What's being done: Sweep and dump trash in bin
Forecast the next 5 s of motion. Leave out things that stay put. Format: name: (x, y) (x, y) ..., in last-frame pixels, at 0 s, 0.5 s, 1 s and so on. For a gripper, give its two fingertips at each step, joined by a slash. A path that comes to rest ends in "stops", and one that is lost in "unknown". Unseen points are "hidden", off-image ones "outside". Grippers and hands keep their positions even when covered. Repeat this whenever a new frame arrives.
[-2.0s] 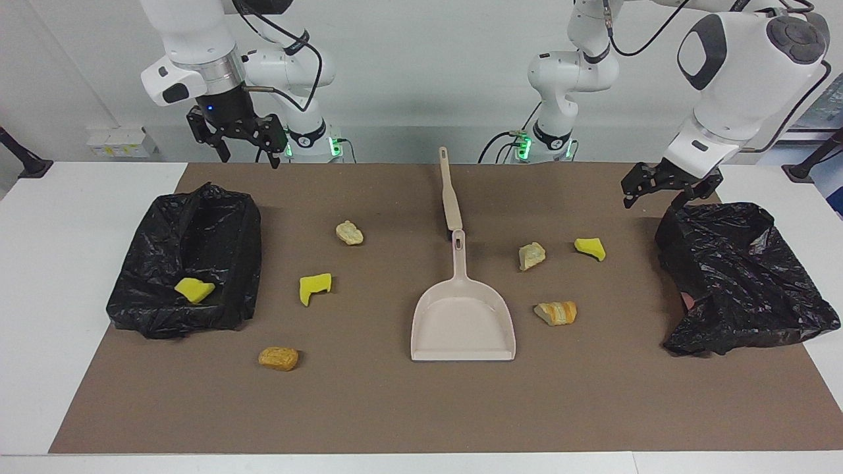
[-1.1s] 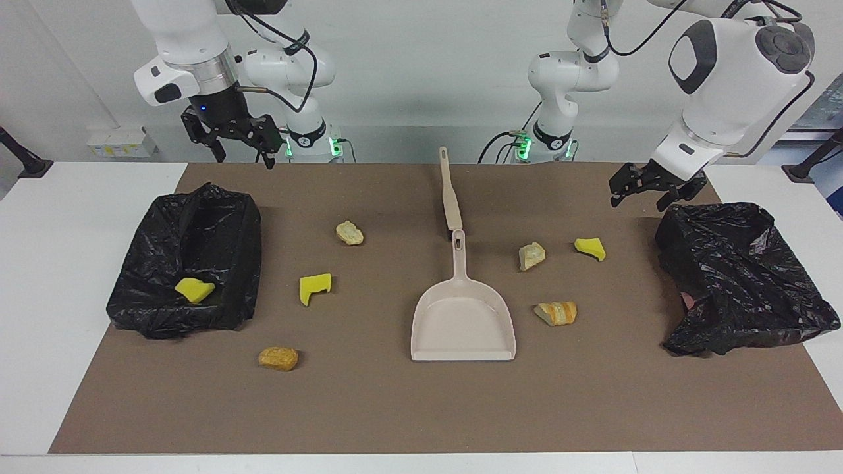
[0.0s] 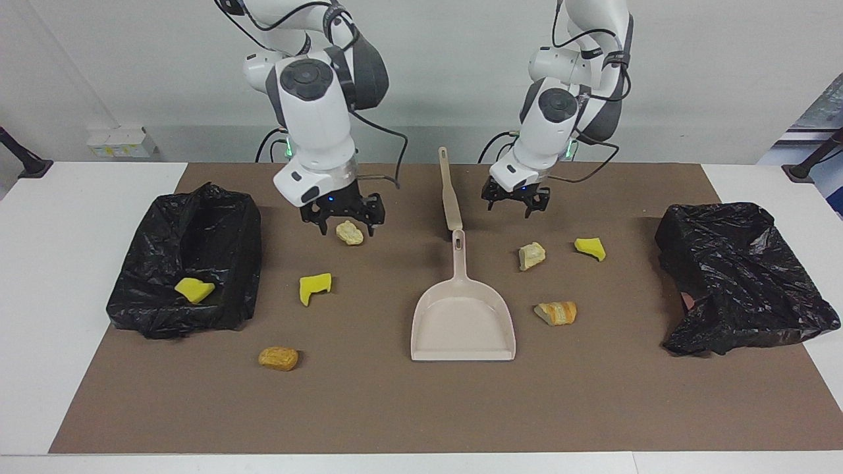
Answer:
beige dustpan: (462, 315) (462, 315) (462, 315) (462, 315) (460, 317) (458, 327) (449, 328) (432, 314) (432, 291) (447, 286) (452, 282)
beige hand brush: (450, 195) (450, 195) hidden (450, 195) (450, 195) hidden (482, 216) (527, 224) (599, 235) (618, 227) (588, 224)
robot's left gripper: (494, 209)/(528, 216) (458, 187)/(491, 191) (438, 174)/(468, 177) (435, 173)/(462, 175) (438, 176)/(458, 177) (444, 178)/(452, 178) (456, 186)/(465, 186) (501, 197)/(509, 194) (566, 214)/(573, 209) (592, 207)/(599, 202) (562, 206)/(568, 201)
robot's right gripper: (322, 229)/(365, 230) (387, 248)/(426, 247) (435, 254)/(472, 252) (447, 253)/(480, 250) (455, 256)/(468, 255) (442, 264)/(455, 263) (405, 271)/(417, 265) (369, 280)/(377, 270) (368, 285)/(369, 273) (386, 284)/(386, 272) (391, 279)/(392, 268)

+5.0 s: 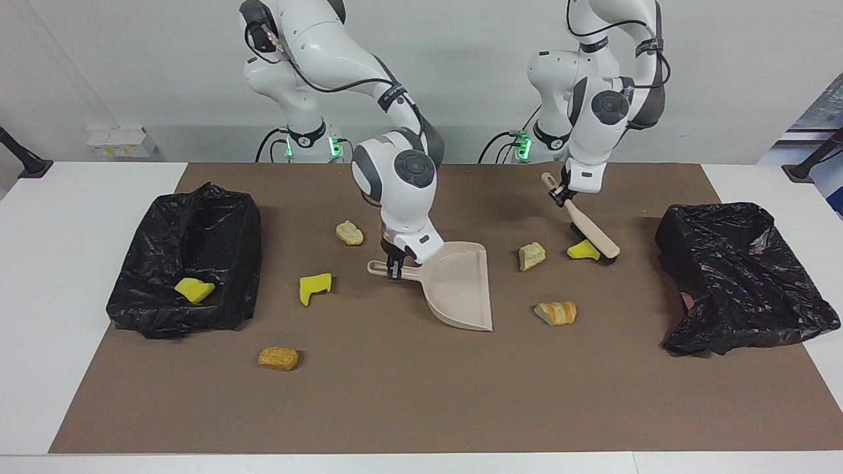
beige dustpan: (452, 282) (451, 281) (451, 281) (449, 281) (448, 282) (448, 282) (447, 282) (445, 285) (430, 295) (382, 287) (305, 254)
beige hand brush: (586, 224) (533, 237) (486, 252) (509, 261) (564, 276) (589, 285) (539, 284) (504, 270) (510, 267) (498, 244) (477, 220)
pale bread chunk: (532, 255) (501, 265) (465, 276) (460, 280) (460, 280) (460, 280) (457, 281) (446, 284) (428, 291) (382, 282) (307, 249)
yellow sponge wedge: (584, 250) (541, 275) (505, 301) (501, 306) (499, 304) (499, 304) (487, 304) (449, 304) (422, 312) (374, 305) (297, 272)
orange striped bread piece: (556, 313) (556, 313) (556, 313) (556, 313) (556, 313) (547, 313) (514, 311) (477, 305) (452, 313) (406, 306) (330, 272)
robot's left gripper: (559, 206)/(565, 201) (503, 217)/(509, 213) (459, 227)/(467, 226) (486, 227)/(495, 226) (550, 247)/(559, 245) (580, 258)/(589, 257) (526, 252)/(535, 253) (481, 234)/(490, 235) (506, 241)/(515, 241) (484, 216)/(492, 215) (460, 193)/(468, 192)
robot's right gripper: (391, 279)/(392, 268) (390, 282)/(390, 271) (389, 283)/(389, 272) (387, 285)/(386, 274) (387, 285)/(386, 274) (387, 285)/(386, 274) (386, 285)/(386, 274) (383, 287)/(383, 276) (373, 294)/(374, 283) (312, 284)/(315, 272) (237, 246)/(240, 234)

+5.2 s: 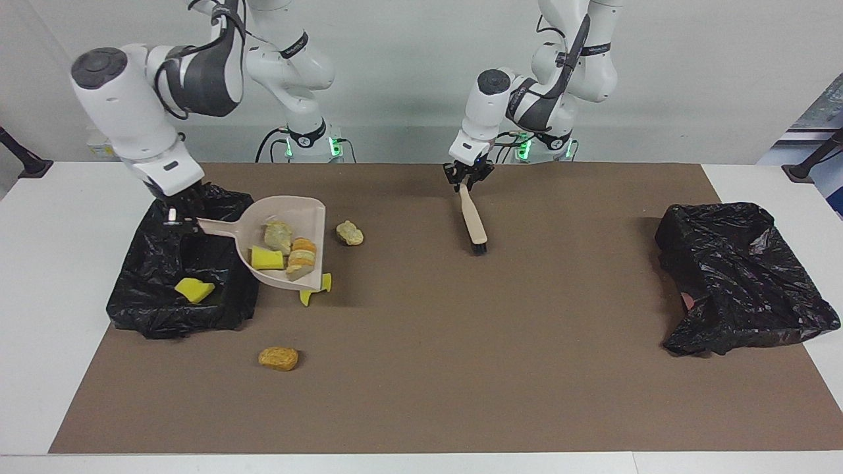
beige dustpan: (275, 240) (193, 216) (162, 210) (155, 206) (159, 200) (159, 195) (204, 219) (279, 269) (358, 316) (432, 339) (475, 342)
pale bread chunk: (278, 236) (194, 212) (167, 206) (180, 217) (221, 256) stops
yellow sponge wedge: (267, 258) (182, 232) (151, 225) (163, 223) (208, 234) (198, 250) hidden (198, 250) stops
orange striped bread piece: (302, 258) (218, 233) (185, 229) (190, 229) (227, 227) (225, 229) hidden (225, 229) stops
robot's left gripper: (456, 191)/(467, 190) (462, 206)/(492, 203) (511, 223)/(544, 223) (579, 231)/(616, 232) (639, 214)/(679, 214) (644, 200)/(688, 203) (642, 196)/(685, 199) (647, 199)/(692, 202) stops
robot's right gripper: (199, 234)/(203, 222) (113, 208)/(118, 197) (73, 186)/(80, 175) (82, 170)/(89, 160) (90, 164)/(97, 153) (85, 143)/(94, 133) (137, 159)/(150, 151) (239, 195)/(254, 190) (329, 249)/(344, 246) (413, 268)/(427, 266) (467, 276)/(481, 274)

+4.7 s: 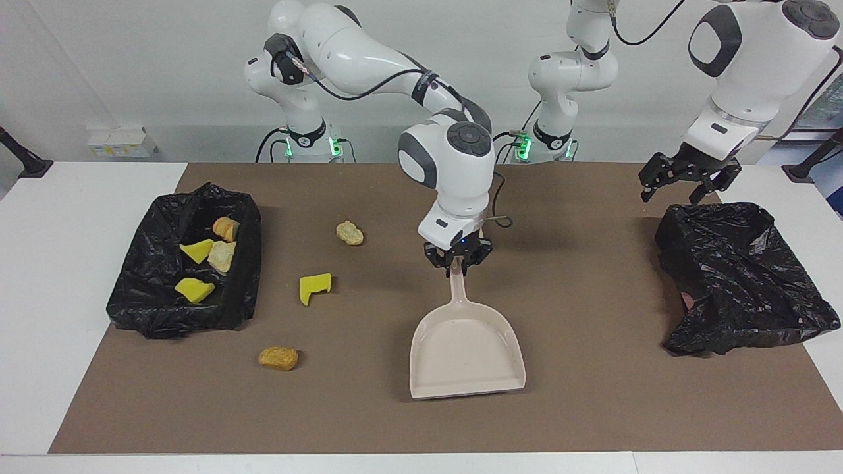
beige dustpan: (465, 344) (485, 340) (496, 339) (495, 340) (495, 340) (495, 340) (495, 340) (494, 338) (504, 341) (522, 344) (545, 331)
beige hand brush: hidden hidden (470, 213) (470, 213) (470, 213) (470, 213) (470, 213) (465, 212) (442, 202) (393, 191) (346, 196)
robot's left gripper: (647, 199)/(692, 201) (647, 199)/(692, 201) (644, 198)/(689, 201) (632, 200)/(678, 204) (573, 229)/(616, 232) (495, 264)/(533, 263) (467, 273)/(503, 273) (472, 275)/(494, 275) (483, 280)/(495, 279) (518, 277)/(531, 279) (568, 266)/(581, 271)
robot's right gripper: (448, 275)/(462, 274) (474, 274)/(487, 273) (475, 273)/(489, 272) (461, 240)/(495, 238) (441, 179)/(475, 176) (448, 177)/(477, 173) (448, 181)/(473, 178) (458, 178)/(467, 177) (451, 164)/(460, 165) (407, 157)/(415, 161) (369, 164)/(376, 169)

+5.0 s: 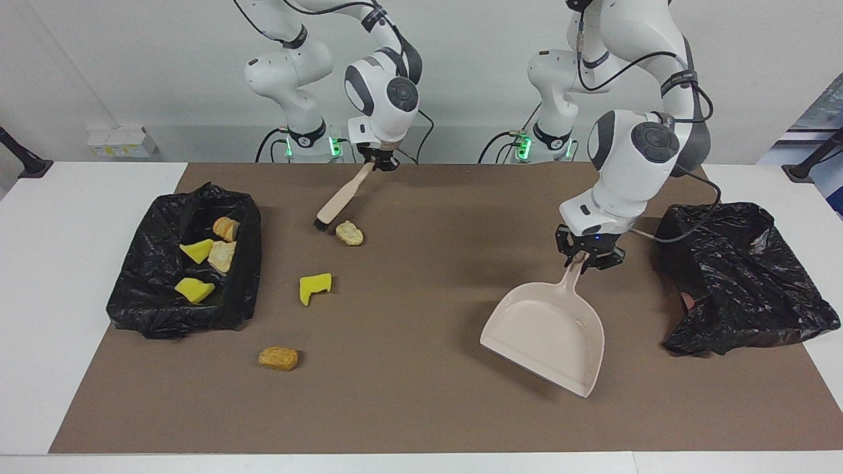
beige dustpan: (547, 330) (523, 308) (490, 274) (464, 259) (457, 258) stops
beige hand brush: (344, 196) (352, 211) (372, 235) (403, 235) (423, 233) (374, 266) (286, 318) (249, 339) (270, 333) (351, 308) (415, 267)
pale oval bread piece: (349, 233) (358, 237) (387, 255) (421, 260) (450, 260) (448, 258) (454, 262) stops
brown bread nugget: (278, 358) (278, 358) (278, 358) (278, 358) (278, 358) (278, 358) (278, 358) (278, 358) (298, 352) (376, 326) (448, 287)
robot's left gripper: (568, 265)/(581, 271) (564, 257)/(575, 265) (541, 237)/(548, 247) (514, 235)/(518, 245) (509, 236)/(513, 245) (510, 237)/(514, 246) (510, 236)/(514, 245) (506, 235)/(512, 244) (504, 232)/(511, 241) stops
robot's right gripper: (368, 164)/(375, 169) (369, 177)/(377, 181) (391, 204)/(399, 207) (401, 204)/(410, 205) (425, 190)/(434, 188) (367, 222)/(377, 222) (284, 267)/(295, 268) (242, 285)/(254, 284) (262, 281)/(273, 280) (331, 262)/(341, 259) (391, 226)/(400, 222)

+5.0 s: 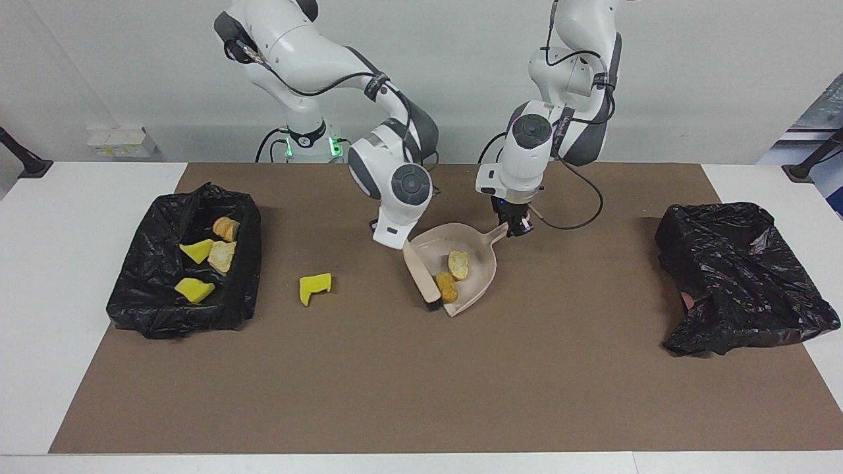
beige dustpan: (454, 263) (454, 263) (454, 263) (454, 263) (454, 263) (448, 256) (447, 254) (482, 269) (545, 276) (626, 265) (713, 243)
beige hand brush: (418, 269) (391, 248) (316, 264) (279, 270) (324, 263) (397, 240) (394, 236) (384, 219) (418, 205) (434, 203) (437, 205)
pale oval bread piece: (458, 265) (460, 262) (460, 262) (460, 262) (458, 261) (451, 254) (449, 253) (485, 268) (547, 275) (625, 265) (711, 243)
brown bread nugget: (447, 287) (460, 287) (457, 287) (457, 287) (456, 286) (448, 279) (445, 278) (483, 296) (541, 303) (616, 289) (702, 265)
yellow L-shaped sponge piece: (314, 287) (314, 287) (314, 287) (314, 287) (348, 279) (443, 238) (443, 236) (477, 248) (539, 257) (618, 246) (703, 225)
robot's left gripper: (503, 228)/(510, 236) (503, 228)/(510, 236) (503, 229)/(510, 237) (503, 229)/(510, 237) (503, 229)/(509, 237) (497, 225)/(503, 233) (495, 225)/(501, 233) (534, 237)/(541, 246) (607, 252)/(614, 262) (687, 245)/(694, 256) (783, 217)/(792, 228)
robot's right gripper: (387, 230)/(395, 226) (369, 202)/(378, 199) (312, 215)/(323, 215) (279, 223)/(290, 223) (312, 222)/(321, 221) (379, 205)/(387, 203) (378, 196)/(388, 194) (378, 175)/(387, 175) (415, 163)/(424, 162) (429, 167)/(438, 166) (423, 167)/(443, 166)

